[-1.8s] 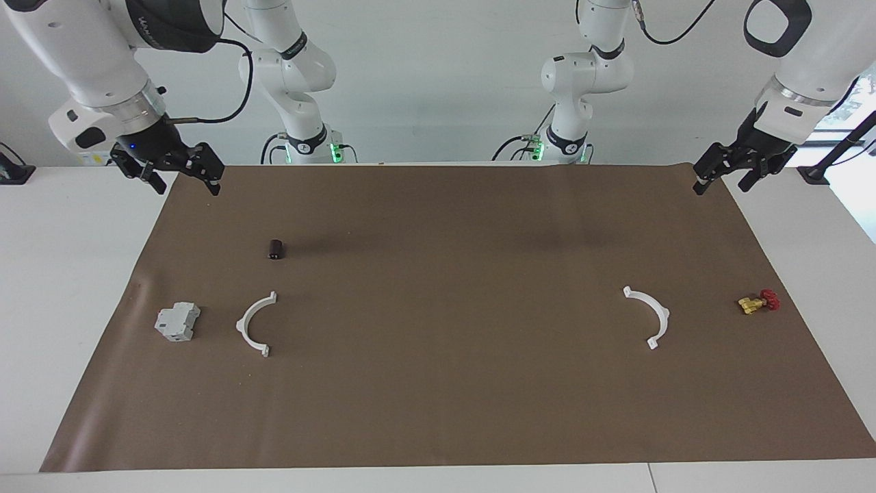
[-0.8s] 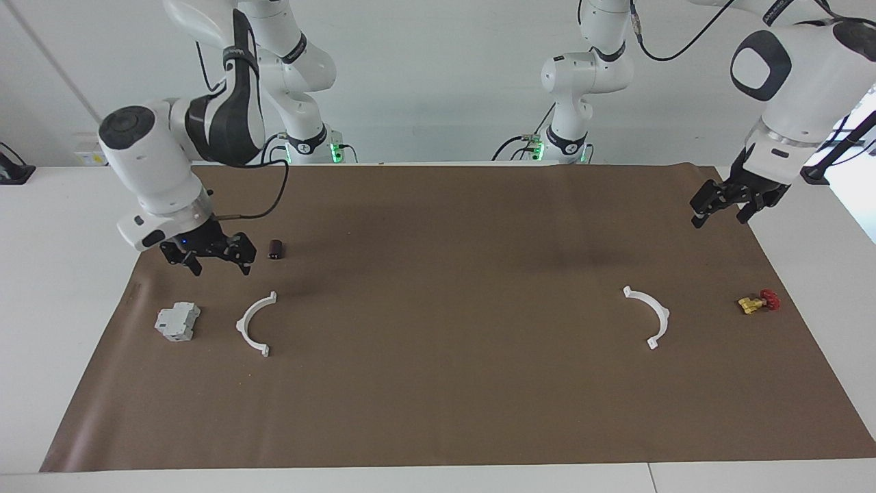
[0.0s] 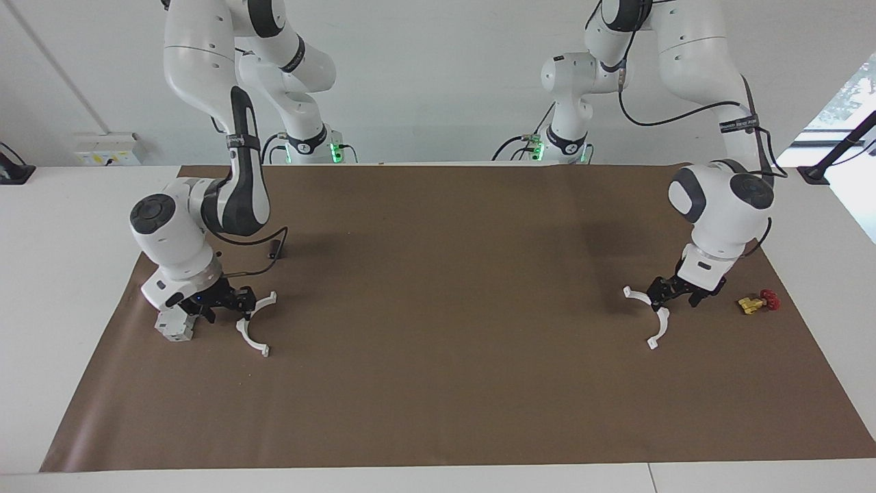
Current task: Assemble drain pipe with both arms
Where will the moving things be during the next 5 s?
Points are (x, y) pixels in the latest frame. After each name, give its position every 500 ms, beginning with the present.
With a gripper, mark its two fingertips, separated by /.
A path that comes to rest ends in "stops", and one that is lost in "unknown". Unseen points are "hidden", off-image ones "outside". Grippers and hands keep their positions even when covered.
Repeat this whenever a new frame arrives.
white half-ring pipe clamp: (255, 323) (255, 323) (255, 323) (276, 321) (312, 316) (368, 316) (437, 319) (455, 319) (452, 315) stops
white half-ring pipe clamp: (650, 316) (650, 316) (650, 316) (651, 316) (651, 315) (654, 315) (657, 315) (656, 314) (645, 314) (612, 316) (571, 314)
robot's left gripper: (658, 308)/(694, 303) (652, 313)/(680, 309) (654, 314)/(681, 310) (663, 314)/(671, 313) (664, 314)/(671, 313) (669, 315)/(677, 314) (670, 315)/(678, 314) (670, 313)/(678, 312) (657, 314)/(665, 313) (624, 316)/(632, 314) (582, 314)/(590, 312)
robot's right gripper: (213, 319)/(246, 317) (223, 325)/(255, 322) (229, 332)/(257, 328) (238, 331)/(249, 330) (273, 327)/(282, 325) (374, 309)/(383, 307) (425, 324)/(434, 322) (436, 327)/(445, 325) (432, 322)/(440, 320) (430, 320)/(438, 318) (417, 320)/(451, 313)

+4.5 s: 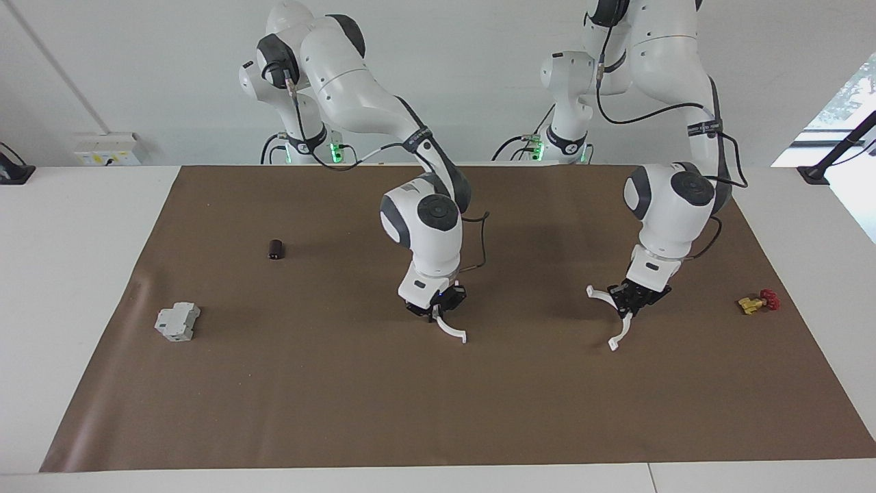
white half-ring pipe clamp: (612, 316) (570, 314) (523, 304) (498, 305) (488, 308) (486, 308) (483, 309) (481, 310) stops
robot's left gripper: (623, 316)/(631, 314) (582, 313)/(590, 312) (531, 305)/(539, 304) (506, 308)/(514, 307) (496, 309)/(504, 309) (494, 310)/(502, 310) (493, 311)/(501, 310) (489, 310)/(497, 309) stops
robot's right gripper: (430, 319)/(438, 318) (417, 320)/(451, 313) (347, 308)/(392, 307) (243, 256)/(292, 260) (184, 205)/(235, 209) (192, 198)/(242, 200) stops

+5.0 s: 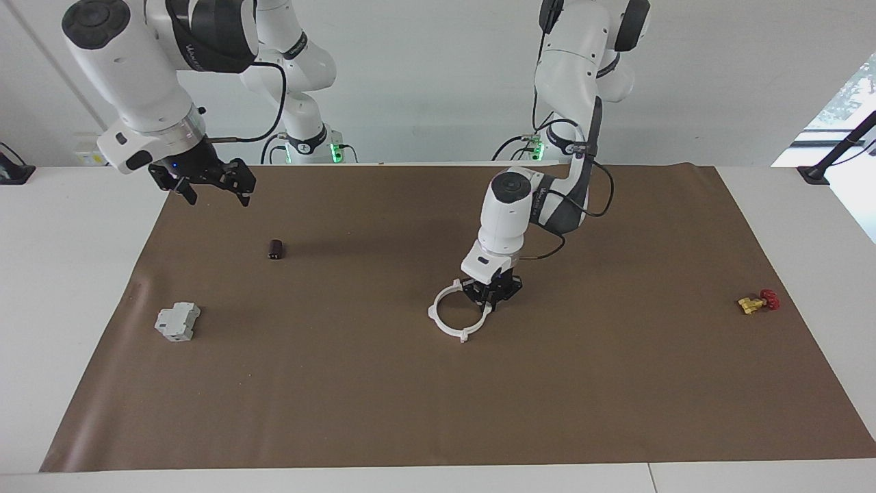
robot's left gripper: (484, 311)/(491, 310) (481, 312)/(490, 311) (473, 311)/(498, 310) (492, 305)/(529, 300) (563, 299)/(600, 291) (623, 289)/(662, 281) (678, 246)/(719, 243) (710, 205)/(755, 202) (702, 192)/(746, 190) (695, 190)/(739, 188) (694, 187)/(738, 185)
robot's right gripper: (195, 200)/(244, 201) (193, 193)/(242, 195) (195, 194)/(244, 195) (203, 194)/(251, 194) (198, 195)/(245, 195) (173, 192)/(221, 195) stops

